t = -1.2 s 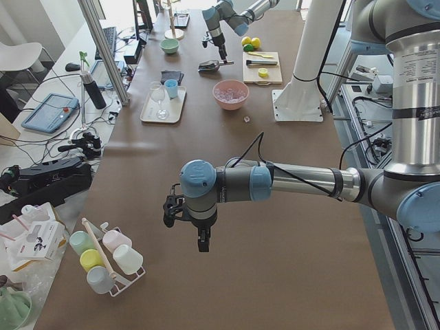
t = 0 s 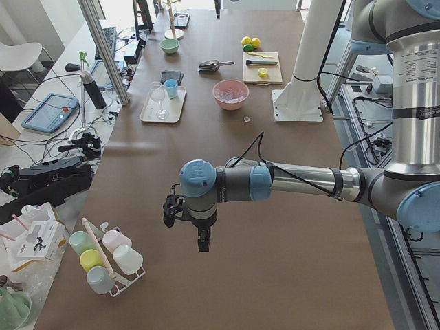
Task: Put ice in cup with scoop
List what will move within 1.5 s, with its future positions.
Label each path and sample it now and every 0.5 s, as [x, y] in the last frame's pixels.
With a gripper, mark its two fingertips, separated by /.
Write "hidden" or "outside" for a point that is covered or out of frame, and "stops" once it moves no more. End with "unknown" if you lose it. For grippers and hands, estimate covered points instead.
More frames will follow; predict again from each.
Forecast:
robot's right gripper: [220, 19]/[219, 12] [225, 10]/[225, 4] stops

